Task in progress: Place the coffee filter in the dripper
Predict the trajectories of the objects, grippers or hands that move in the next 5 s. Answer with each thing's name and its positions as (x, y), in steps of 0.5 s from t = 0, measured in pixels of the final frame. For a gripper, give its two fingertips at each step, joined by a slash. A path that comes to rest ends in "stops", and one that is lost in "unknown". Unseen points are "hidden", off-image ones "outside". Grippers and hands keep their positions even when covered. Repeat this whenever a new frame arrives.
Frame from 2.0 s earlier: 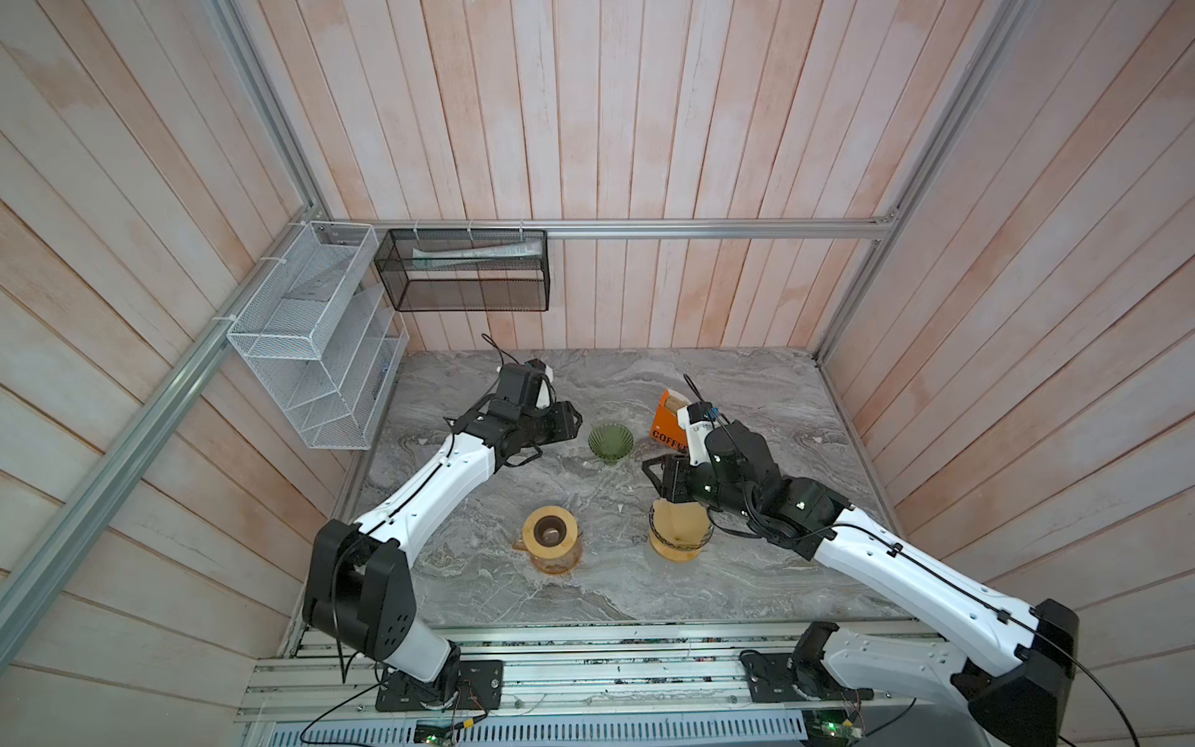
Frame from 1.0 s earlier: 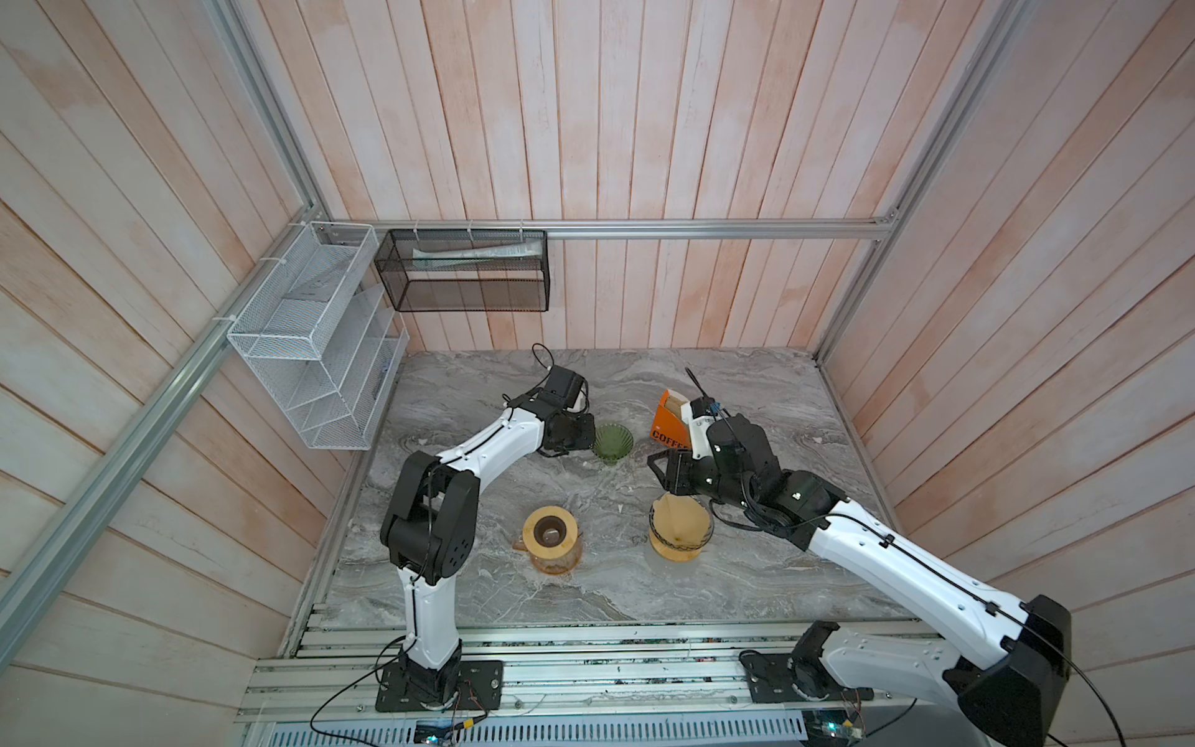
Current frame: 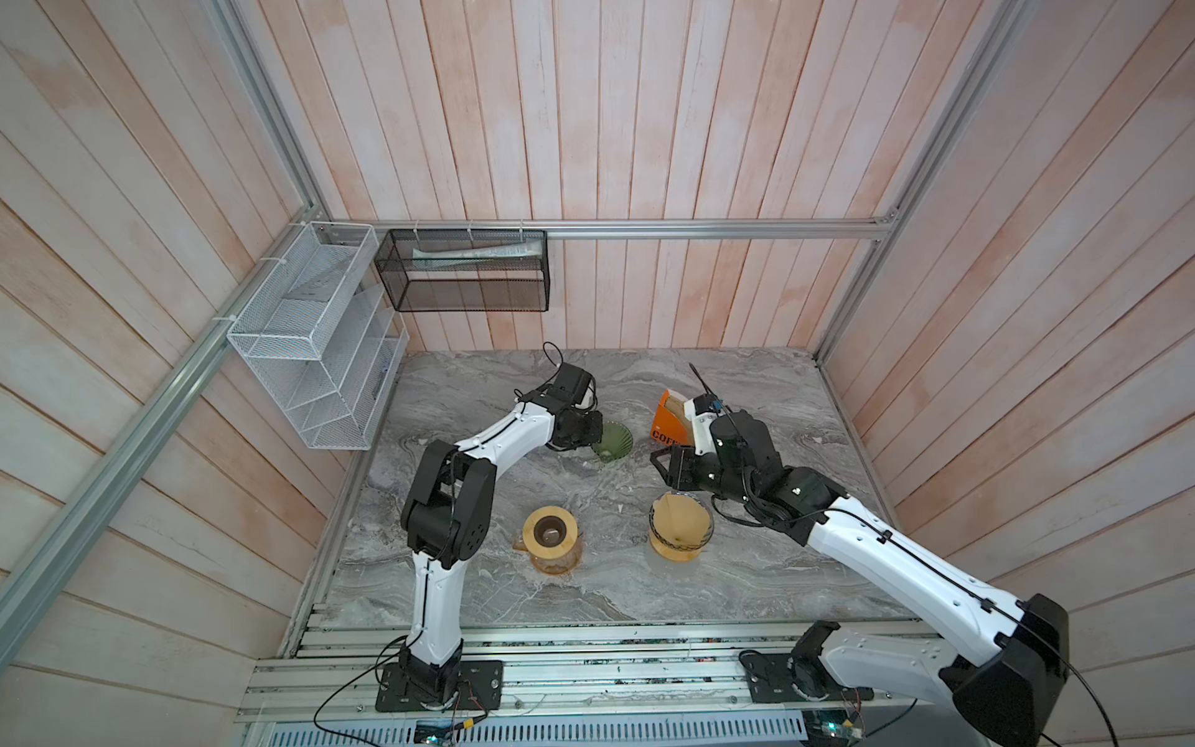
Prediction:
green ribbed glass dripper: (612, 441) (612, 444) (589, 434) (558, 482) (545, 521) (547, 519) (551, 515) (550, 511) (553, 515) stops
left gripper: (603, 433)/(599, 443) (601, 437)/(599, 443) (570, 428)/(568, 436) (539, 476)/(537, 483) (525, 510)/(523, 517) (527, 508)/(525, 515) (530, 506)/(528, 514) (529, 502)/(528, 509) (532, 506)/(530, 513) stops
right gripper: (650, 454)/(665, 482) (650, 454)/(665, 482) (645, 456)/(660, 482) (628, 459)/(645, 483) (601, 469)/(620, 491) (596, 469)/(616, 491) (596, 469)/(616, 491) (593, 471)/(614, 493) (587, 476)/(607, 498) (575, 493)/(594, 513) (571, 503)/(588, 521)

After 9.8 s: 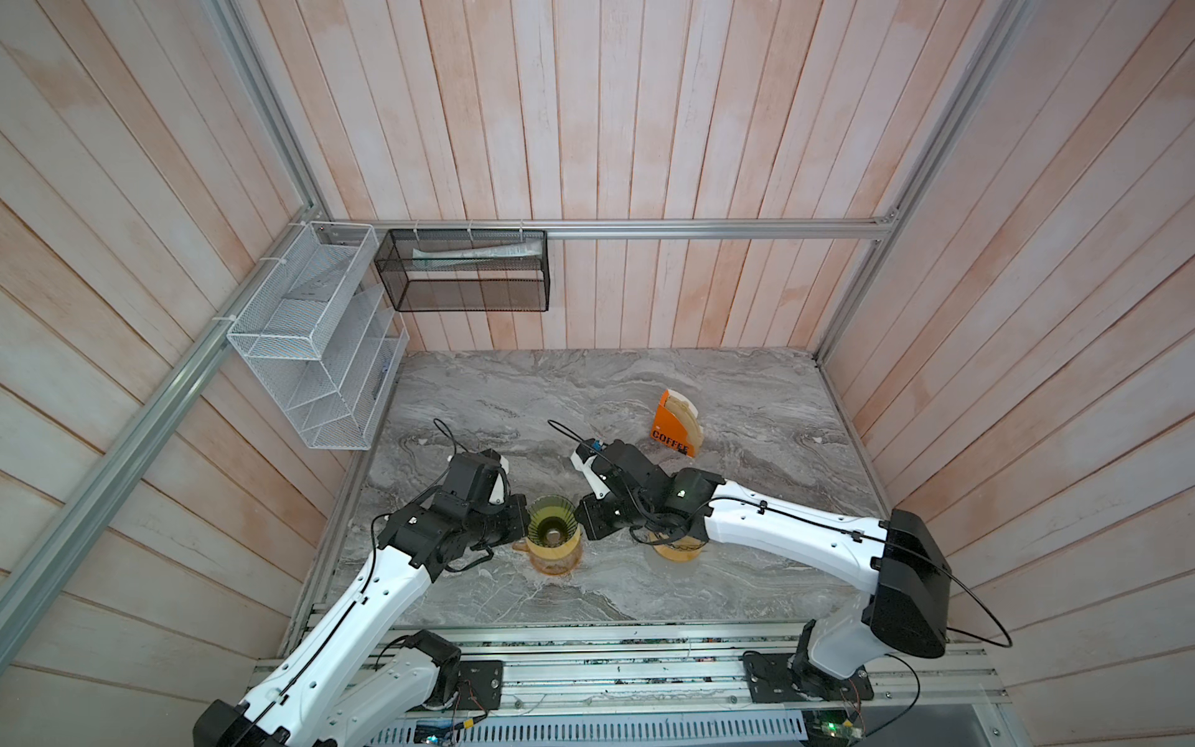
left gripper: (528, 512)/(525, 530) (533, 499)/(526, 519) (544, 466)/(538, 487) (559, 446)/(551, 465) stops
right gripper: (573, 514)/(588, 534) (575, 509)/(590, 530) (632, 458)/(647, 482) (696, 439)/(708, 462) (703, 445)/(715, 464) (695, 439)/(706, 458) (683, 435)/(693, 452) (682, 433)/(691, 450) (680, 432)/(688, 447) stops

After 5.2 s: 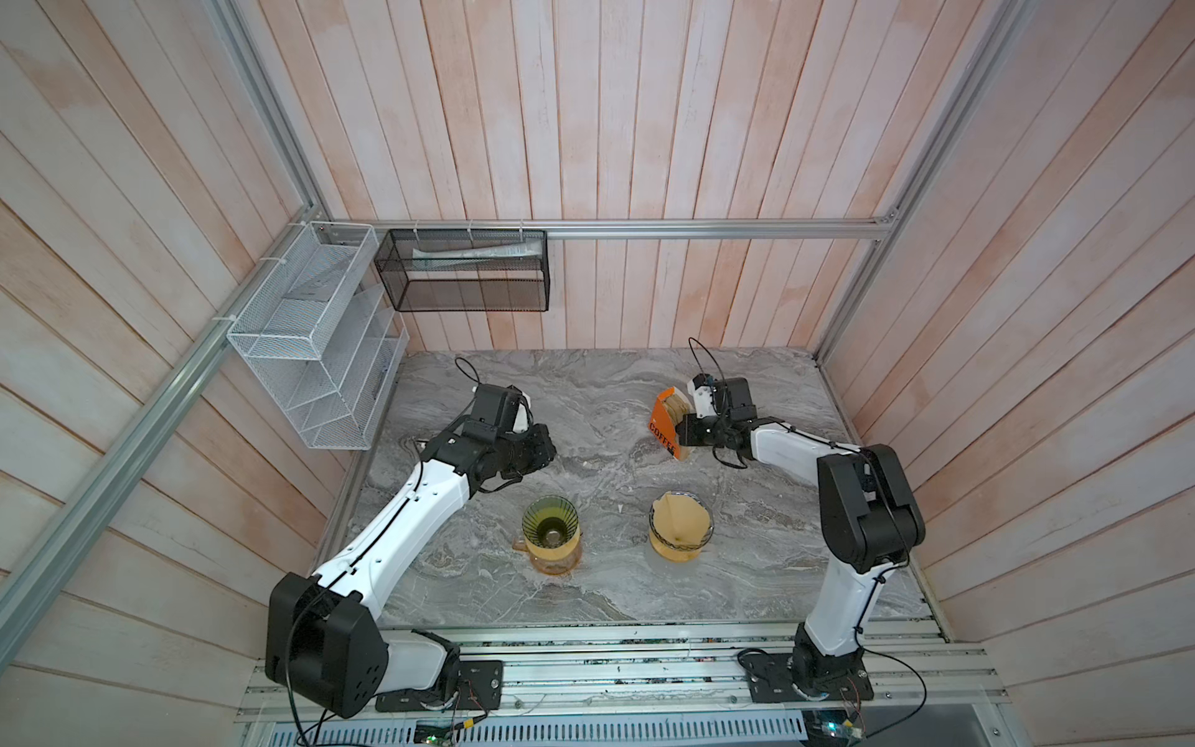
right gripper: (676, 428)/(682, 443) (674, 420)/(681, 436) (672, 413)/(680, 430) (670, 405)/(680, 424) (664, 403)/(675, 420) (662, 403)/(671, 420) (663, 407)/(668, 422) (665, 406)/(669, 421) (666, 405)/(669, 420) (662, 409)/(666, 424) (658, 412)/(662, 427)

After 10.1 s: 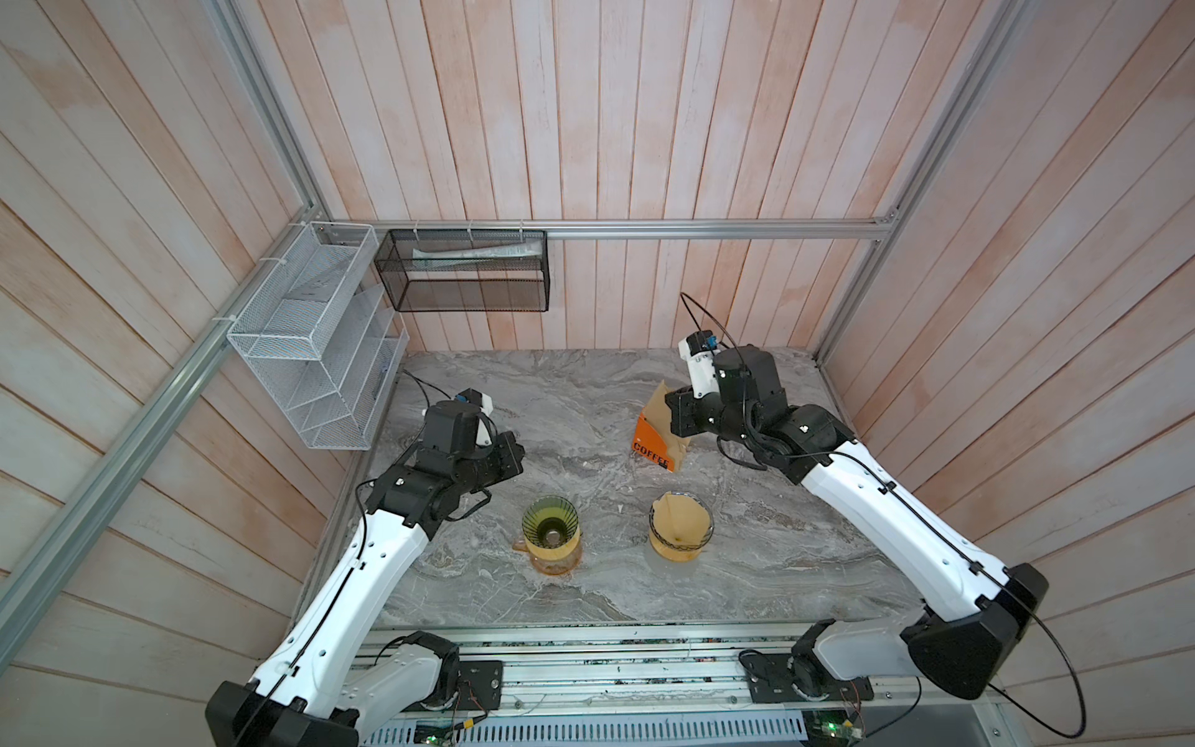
brown paper coffee filter: (668, 416) (612, 472) (565, 510) (560, 523) (551, 529) stops
left gripper: (523, 448)/(519, 471) (493, 465)/(497, 489) (490, 468)/(494, 492) (487, 472)/(491, 497) (489, 477)/(491, 502) (500, 482)/(497, 510) (519, 519)/(512, 539) (527, 528)/(519, 545) stops
right gripper: (670, 416)/(672, 422) (624, 476)/(625, 482) (565, 515)/(569, 520) (549, 536)/(555, 536) (541, 534)/(549, 535) (562, 532)/(570, 536) stops

